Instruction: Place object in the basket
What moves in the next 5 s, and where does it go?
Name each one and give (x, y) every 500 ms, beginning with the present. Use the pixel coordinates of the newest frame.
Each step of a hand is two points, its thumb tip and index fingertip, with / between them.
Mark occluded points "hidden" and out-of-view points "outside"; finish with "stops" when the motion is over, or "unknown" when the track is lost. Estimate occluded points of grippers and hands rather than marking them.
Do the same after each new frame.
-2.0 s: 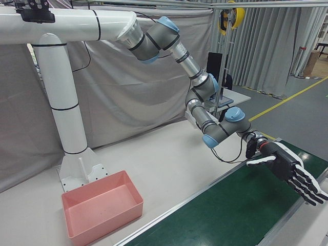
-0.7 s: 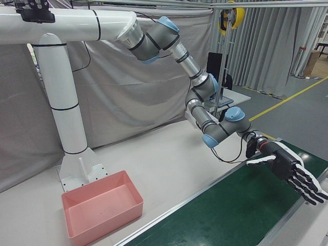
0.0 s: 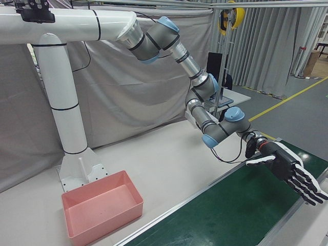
black and white robot hand: (246, 163)/(327, 198) (246, 162)/(327, 196) (245, 161)/(327, 195) (245, 160)/(326, 194) (245, 160)/(326, 193) (244, 159)/(325, 192) (243, 157)/(324, 190) (243, 157)/(323, 190) stops

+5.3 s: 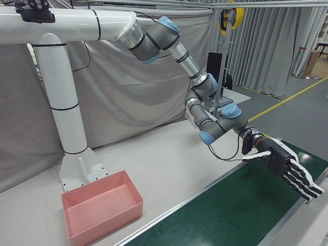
black and white robot hand: (242, 159)/(322, 192) (242, 159)/(321, 193) (241, 159)/(321, 194) (240, 160)/(319, 195) (240, 160)/(319, 195) (240, 160)/(319, 195) (240, 160)/(319, 195) (240, 160)/(320, 195) (240, 160)/(320, 195) (240, 161)/(319, 196) (239, 163)/(317, 199)

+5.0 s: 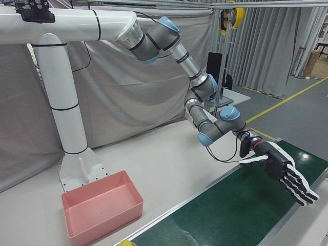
iced tea bottle with yellow cap: (127, 245) (134, 245) (141, 245) (149, 244) (155, 243) (161, 241) (167, 239) (173, 237) (179, 234) (184, 230) (188, 227)
black and white robot hand: (239, 163)/(317, 199) (233, 168)/(309, 207) (226, 173)/(301, 216) (219, 178)/(293, 221) (211, 181)/(286, 221) (205, 183)/(278, 224) (200, 184)/(270, 230) (195, 185)/(263, 235) (190, 189)/(255, 241) (185, 195)/(247, 245) (184, 196)/(242, 245)

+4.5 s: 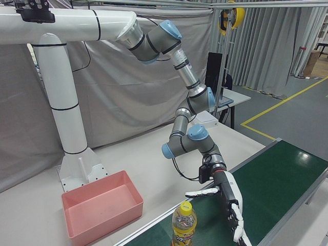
iced tea bottle with yellow cap: (183, 231) (188, 227) (193, 224) (197, 220) (202, 217) (206, 214) (205, 205) (191, 194) (171, 180) (146, 177) (120, 177)
black and white robot hand: (186, 195)/(247, 245) (184, 196)/(242, 245) (182, 197)/(237, 245) (181, 197)/(228, 245) (180, 197)/(219, 245) (179, 197)/(209, 244) (186, 200)/(203, 215) (175, 192)/(186, 197) (156, 179)/(164, 183) (132, 176)/(137, 181) (108, 175)/(110, 181)

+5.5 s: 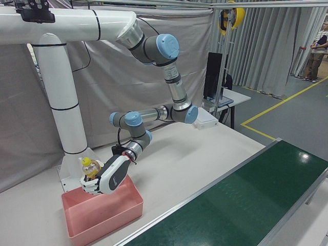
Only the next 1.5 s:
iced tea bottle with yellow cap: (93, 176) (98, 175) (105, 178) (114, 187)
black and white robot hand: (84, 173)/(81, 181) (91, 162)/(87, 179) (95, 156)/(89, 184) (93, 156)/(88, 196)

